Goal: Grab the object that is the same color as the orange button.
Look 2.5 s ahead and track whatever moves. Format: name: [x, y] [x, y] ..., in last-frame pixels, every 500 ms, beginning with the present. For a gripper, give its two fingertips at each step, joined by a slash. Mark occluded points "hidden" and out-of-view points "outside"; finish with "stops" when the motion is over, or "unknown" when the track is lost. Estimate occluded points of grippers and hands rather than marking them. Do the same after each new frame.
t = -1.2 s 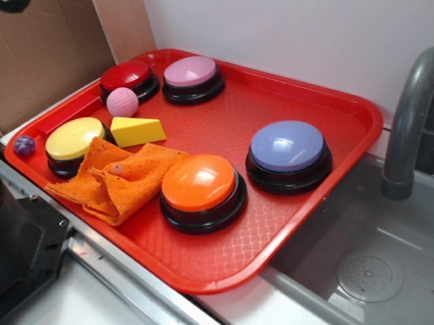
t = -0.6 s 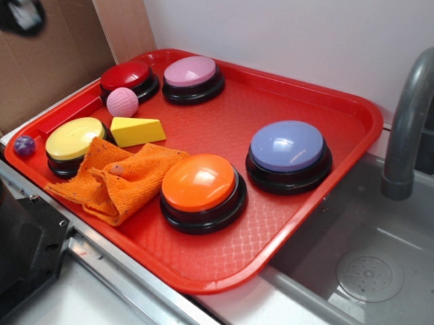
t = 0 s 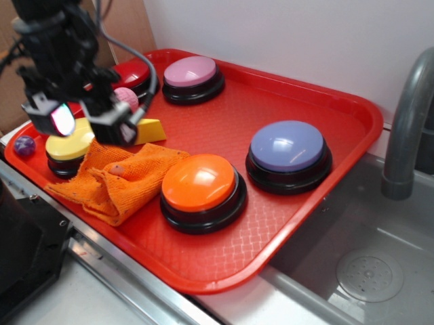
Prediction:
orange cloth: [117, 179] [117, 180] [118, 183] [118, 184] [117, 177] [123, 150]
robot's right gripper: [73, 134]/[122, 140] [90, 180]/[143, 179] [98, 195]/[136, 190] [113, 196]/[134, 195] [116, 168]/[131, 169] [125, 84]/[137, 88]

